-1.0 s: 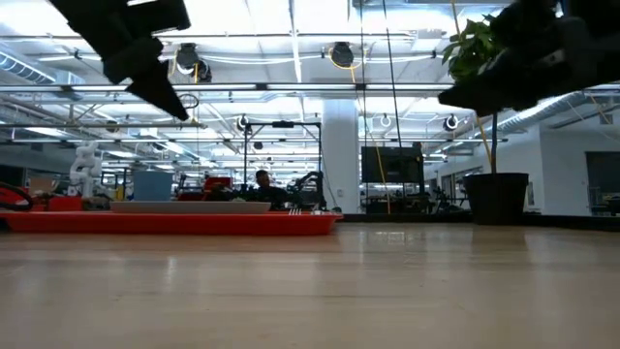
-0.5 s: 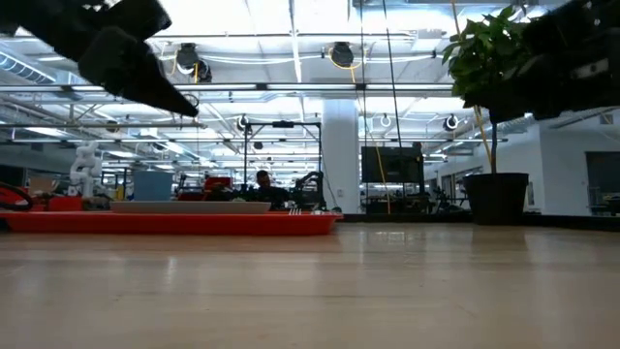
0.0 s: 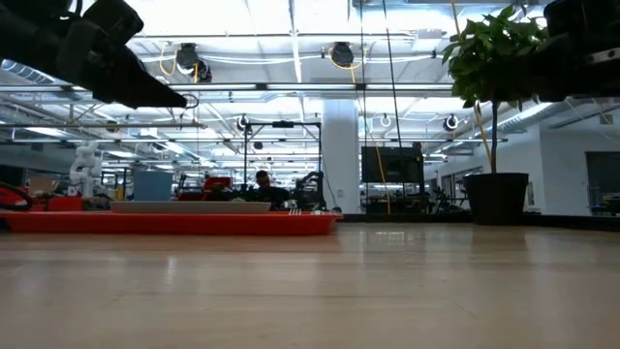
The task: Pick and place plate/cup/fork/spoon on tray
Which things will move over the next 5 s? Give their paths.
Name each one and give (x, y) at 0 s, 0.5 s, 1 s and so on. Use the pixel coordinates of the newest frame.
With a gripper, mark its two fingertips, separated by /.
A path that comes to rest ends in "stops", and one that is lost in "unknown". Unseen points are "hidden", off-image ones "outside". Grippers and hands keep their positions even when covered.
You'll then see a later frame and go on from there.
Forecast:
robot's left gripper: (187, 103)/(187, 103) (190, 91)/(189, 91) (192, 85)/(191, 85) (189, 91)/(189, 91) (163, 95)/(163, 95) (139, 31)/(139, 31) (129, 16)/(128, 15) (142, 79)/(141, 78) (143, 83)/(140, 82) stops
robot's right gripper: (481, 81)/(481, 81) (491, 91)/(491, 91) stops

